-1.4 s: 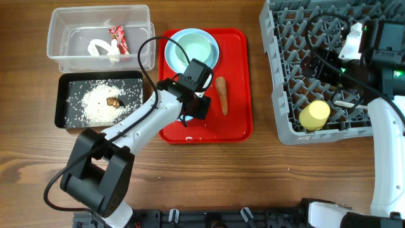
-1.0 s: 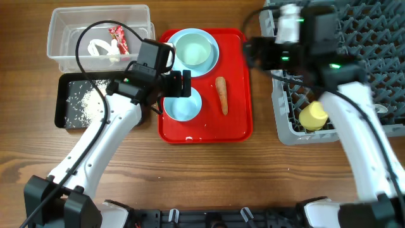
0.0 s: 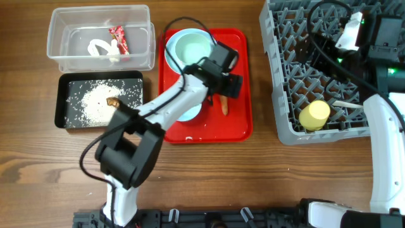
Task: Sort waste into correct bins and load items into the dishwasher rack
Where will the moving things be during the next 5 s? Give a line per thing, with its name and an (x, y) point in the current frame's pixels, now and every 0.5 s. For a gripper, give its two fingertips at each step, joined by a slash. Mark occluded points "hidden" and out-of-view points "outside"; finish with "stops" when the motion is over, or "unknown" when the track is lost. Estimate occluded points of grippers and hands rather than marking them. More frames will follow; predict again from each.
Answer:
orange carrot: (222, 95) (184, 92) (146, 89) (108, 86) (116, 98) (117, 101) stops
light blue bowl: (183, 104) (182, 104) (180, 105) (179, 105) (179, 105) (179, 105) (179, 105) (178, 103) (176, 101) (177, 100) (222, 63)
brown food scrap: (114, 102) (114, 102) (114, 102) (114, 102) (122, 93) (125, 88) stops
robot's left gripper: (215, 78)/(238, 86) (214, 88)/(231, 95) (215, 81)/(217, 82) (101, 84)/(104, 82) (110, 104)/(113, 98) (96, 93)/(108, 72) (98, 93)/(117, 66) stops
robot's right gripper: (296, 48)/(325, 62) (296, 51)/(325, 64) (296, 52)/(325, 65) (296, 50)/(326, 63) (292, 50)/(322, 62) (245, 50)/(275, 55) (191, 98)/(208, 100) (196, 103)/(196, 103) (190, 103)/(203, 105) (196, 104)/(196, 104) (221, 80)/(221, 80)

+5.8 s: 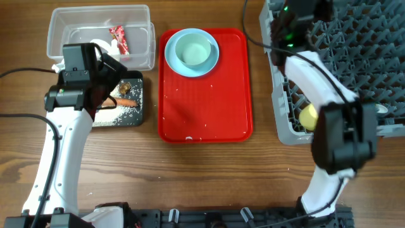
light blue bowl: hidden hidden (297, 14) (289, 27) (286, 31) stops
pale green bowl: (193, 49) (193, 49) (193, 49) (193, 49) (193, 49) (193, 49) (193, 49) (193, 49) (192, 56) (256, 49) (320, 43)
robot's right gripper: outside (316, 6)/(316, 6) (301, 9)/(305, 8) (277, 13)/(285, 10) (236, 11)/(262, 17) (209, 23)/(241, 21) (210, 33)/(232, 45) (199, 55)/(209, 59) (206, 62)/(206, 62) (236, 44)/(236, 44) (341, 63)/(341, 63)

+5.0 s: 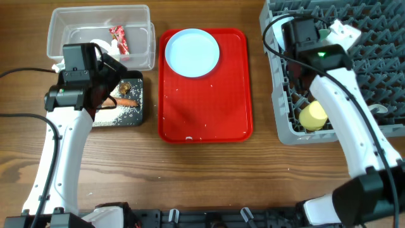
pale green bowl: (320, 43) (317, 47) (313, 53) (304, 66) (295, 78) (295, 78) (295, 78) (294, 78) hidden (294, 80) (294, 80)
light blue plate: (192, 53) (192, 53) (192, 53) (192, 53) (192, 53) (192, 53) (190, 55) (191, 59) (232, 38) (324, 15) (326, 30)
robot's right gripper: (341, 63)/(341, 63) (332, 37)/(332, 36) (324, 46)/(324, 46) (289, 59)/(299, 46) (237, 57)/(264, 39) (205, 54)/(220, 57) (214, 64)/(218, 66) (210, 75)/(210, 75) (260, 32)/(260, 32) outside (351, 7)/(351, 7)

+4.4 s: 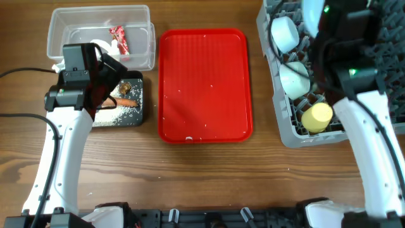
light blue plate: (324, 11) (326, 27) (327, 42) stops
robot's left gripper: (98, 93)/(117, 66) (98, 93)/(117, 66) (98, 93)/(117, 66) (98, 93)/(117, 66) (98, 93)/(117, 66) (98, 93)/(118, 66) (98, 93)/(117, 66) (98, 93)/(117, 66) (98, 93)/(117, 66) (94, 93)/(114, 67) (102, 97)/(133, 93)
robot's right gripper: (373, 1)/(373, 1) (357, 1)/(358, 1) (325, 22)/(348, 8) (307, 10)/outside (284, 57)/(320, 52) (295, 54)/(336, 46) (282, 108)/(318, 100) (279, 120)/(313, 112) stops

